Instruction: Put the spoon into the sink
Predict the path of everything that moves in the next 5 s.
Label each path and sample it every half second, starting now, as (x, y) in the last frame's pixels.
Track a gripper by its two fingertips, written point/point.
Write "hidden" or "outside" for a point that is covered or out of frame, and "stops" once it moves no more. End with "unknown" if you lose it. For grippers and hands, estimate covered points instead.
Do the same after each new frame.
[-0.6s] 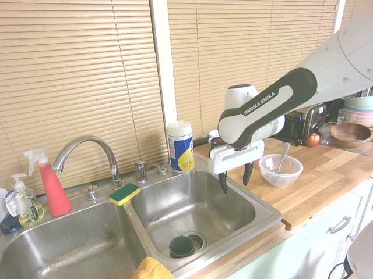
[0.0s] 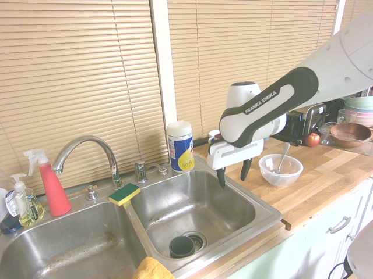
metal spoon: (282, 160) (282, 160) (282, 160) (282, 160) (282, 160) (281, 161) (280, 162) (279, 159) (267, 154) (225, 158) (219, 200)
robot gripper: (223, 188)/(242, 181) (242, 170)/(263, 168) (260, 156)/(283, 157) (267, 162)/(288, 164) (270, 166)/(286, 167) (275, 167)/(283, 168) (277, 167)/(280, 168) (277, 164)/(280, 164) (266, 155)/(269, 155) (224, 158)/(227, 157) (216, 198)/(219, 196)

